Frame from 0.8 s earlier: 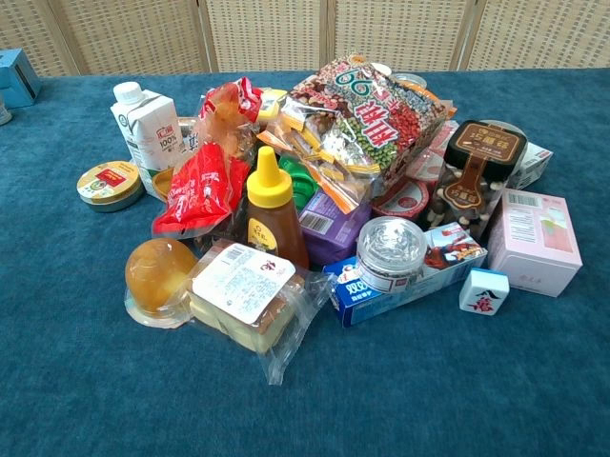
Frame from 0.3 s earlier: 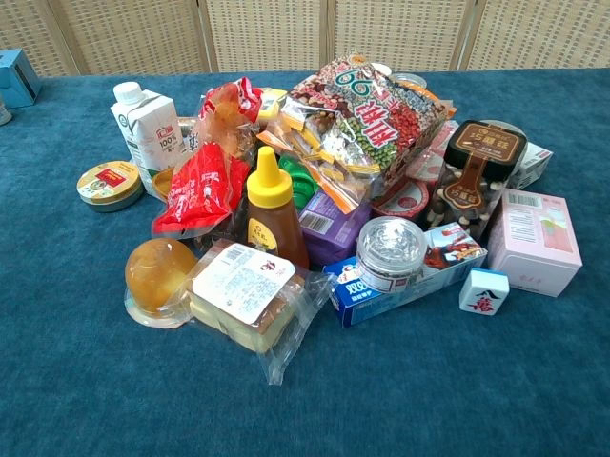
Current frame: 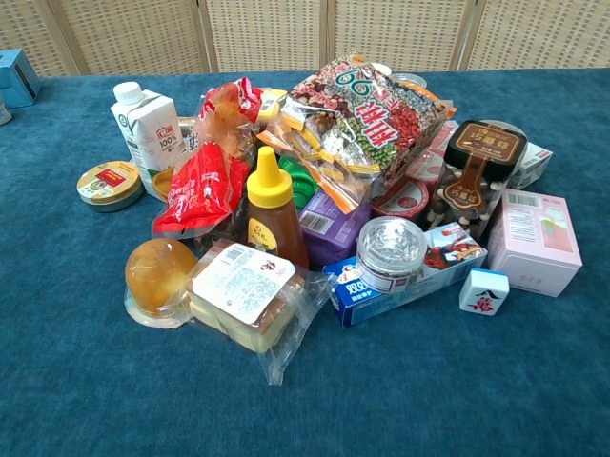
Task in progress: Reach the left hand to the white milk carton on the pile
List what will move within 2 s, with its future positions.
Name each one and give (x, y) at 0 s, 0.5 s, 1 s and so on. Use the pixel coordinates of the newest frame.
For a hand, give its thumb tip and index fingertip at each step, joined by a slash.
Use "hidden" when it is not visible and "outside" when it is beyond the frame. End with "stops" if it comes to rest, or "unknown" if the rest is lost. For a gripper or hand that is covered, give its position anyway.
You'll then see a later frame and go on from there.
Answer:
white milk carton: (152, 142) (152, 142) (152, 142) (154, 141) (153, 124)
left robot hand: outside (44, 164)/(60, 56) (131, 155)/(147, 55) (159, 163)/(174, 94) (160, 145)/(163, 79)

